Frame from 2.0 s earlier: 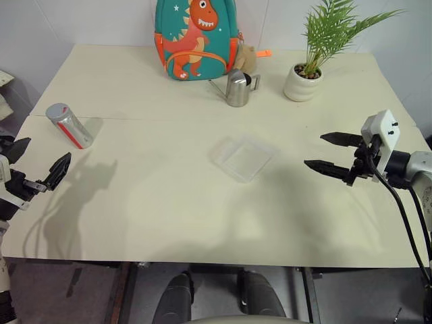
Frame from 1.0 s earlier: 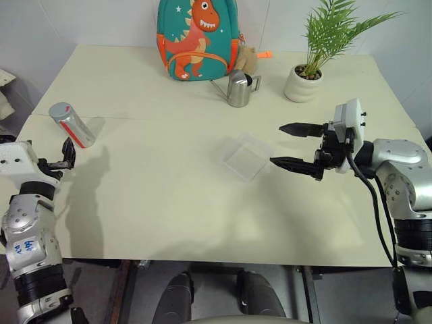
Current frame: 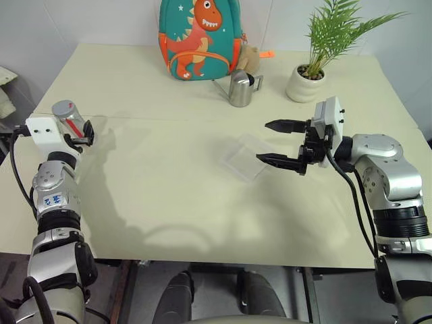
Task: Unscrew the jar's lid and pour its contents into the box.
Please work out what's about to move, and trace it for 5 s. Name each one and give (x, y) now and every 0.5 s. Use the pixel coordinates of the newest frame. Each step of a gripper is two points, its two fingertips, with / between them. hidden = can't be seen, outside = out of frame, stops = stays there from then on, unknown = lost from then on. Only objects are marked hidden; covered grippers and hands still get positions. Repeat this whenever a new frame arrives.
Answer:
silver jar with red stripe: (76, 126) (77, 125) (80, 122) (114, 126) (169, 144) (202, 155) (215, 157) (216, 154) (217, 155) (217, 162) (217, 167)
gray lid with red arrow: (63, 109) (65, 108) (69, 105) (106, 109) (164, 124) (200, 135) (216, 138) (217, 134) (217, 135) (216, 143) (216, 148)
left gripper: (88, 120)/(52, 122) (89, 118)/(56, 120) (85, 116)/(62, 118) (118, 123)/(101, 120) (170, 144)/(157, 133) (201, 157)/(192, 141) (213, 161)/(205, 142) (214, 158)/(206, 139) (214, 160)/(207, 139) (214, 167)/(208, 144) (213, 173)/(209, 148)
right gripper: (256, 156)/(265, 125) (256, 155)/(266, 125) (256, 153)/(267, 123) (253, 150)/(264, 119) (233, 145)/(249, 111) (210, 138)/(233, 105) (196, 141)/(220, 111) (196, 139)/(219, 115) (197, 142)/(213, 120) (197, 153)/(208, 126) (196, 163)/(204, 132)

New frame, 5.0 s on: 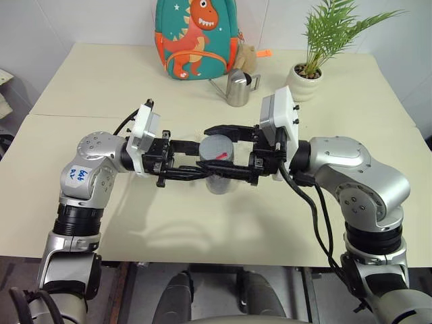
silver jar with red stripe: (217, 167) (217, 167) (216, 167) (215, 166) (214, 164) (210, 159) (205, 155) (203, 155) (210, 156) (217, 157) (217, 157)
gray lid with red arrow: (216, 148) (216, 148) (217, 148) (217, 148) (216, 145) (211, 140) (205, 136) (203, 136) (210, 136) (218, 137) (218, 138)
left gripper: (213, 173)/(209, 148) (212, 173)/(208, 148) (211, 173)/(208, 148) (210, 173)/(208, 148) (210, 170)/(207, 146) (207, 164)/(203, 142) (203, 160)/(198, 138) (200, 160)/(196, 138) (207, 161)/(203, 138) (214, 163)/(209, 138) (214, 163)/(209, 139)
right gripper: (196, 163)/(204, 132) (190, 161)/(199, 127) (183, 160)/(195, 122) (180, 158)/(193, 118) (187, 158)/(200, 117) (200, 155)/(213, 116) (212, 154)/(227, 116) (227, 160)/(241, 124) (205, 152)/(220, 115) (182, 144)/(199, 107) (184, 146)/(201, 111)

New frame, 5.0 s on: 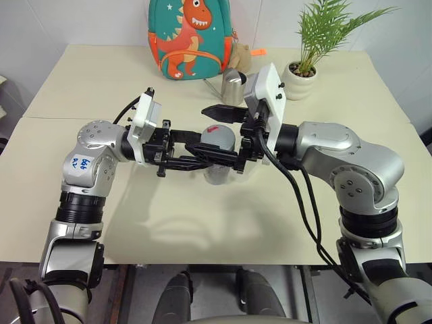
right gripper: (184, 146)/(201, 111) (189, 147)/(205, 112) (194, 148)/(209, 113) (199, 150)/(214, 114) (202, 152)/(217, 116) (206, 155)/(220, 118) (209, 157)/(223, 120) (209, 157)/(223, 120) (207, 153)/(222, 115) (206, 148)/(221, 110) (201, 153)/(215, 116)

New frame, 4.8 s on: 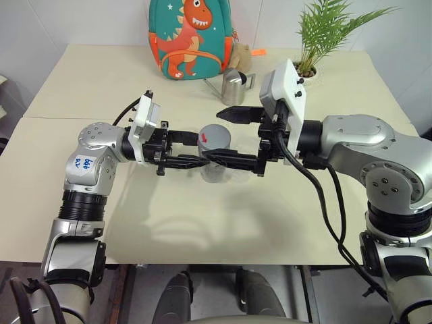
silver jar with red stripe: (214, 156) (214, 156) (214, 156) (214, 156) (215, 156) (216, 154) (216, 153) (217, 152) (217, 152) (218, 151) (217, 169)
gray lid with red arrow: (215, 138) (215, 138) (215, 138) (215, 138) (215, 137) (216, 136) (217, 134) (217, 133) (218, 132) (218, 132) (229, 102)
left gripper: (211, 161)/(207, 139) (211, 161)/(207, 139) (211, 161)/(207, 139) (211, 161)/(207, 139) (211, 161)/(207, 139) (212, 160)/(208, 138) (213, 158)/(209, 136) (213, 157)/(209, 135) (214, 156)/(210, 134) (215, 157)/(210, 134) (214, 173)/(211, 153)
right gripper: (202, 153)/(216, 115) (200, 154)/(213, 119) (199, 155)/(212, 121) (199, 153)/(211, 120) (200, 149)/(209, 122) (202, 147)/(210, 120) (203, 146)/(211, 118) (204, 144)/(211, 116) (204, 143)/(211, 115) (203, 143)/(211, 115) (213, 114)/(224, 83)

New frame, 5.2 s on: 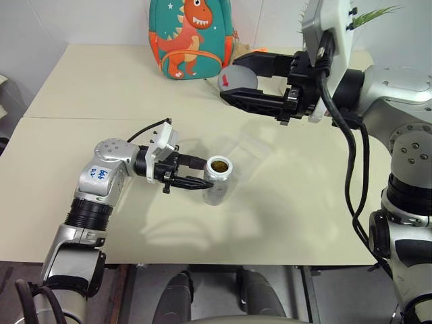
silver jar with red stripe: (217, 181) (199, 143) (184, 112) (192, 98) (211, 103) (244, 109) (267, 108) (264, 74) (184, 82) (190, 120) (192, 128)
gray lid with red arrow: (238, 82) (276, 120) (309, 158) (307, 169) (311, 170) (318, 172) (319, 173) (319, 172) stops
left gripper: (213, 184)/(212, 165) (198, 148)/(192, 130) (184, 118)/(174, 101) (193, 105)/(183, 86) (213, 114)/(207, 92) (249, 116)/(245, 108) (268, 119)/(261, 113) (269, 82)/(263, 80) (191, 91)/(175, 80) (195, 119)/(178, 113) (204, 130)/(180, 115)
right gripper: (219, 94)/(232, 62) (261, 126)/(276, 106) (296, 159)/(314, 148) (294, 172)/(313, 160) (283, 176)/(302, 154) (289, 179)/(306, 156) (294, 177)/(313, 154) (293, 175)/(313, 151) (292, 171)/(307, 144) (283, 169)/(295, 142) (282, 167)/(294, 140)

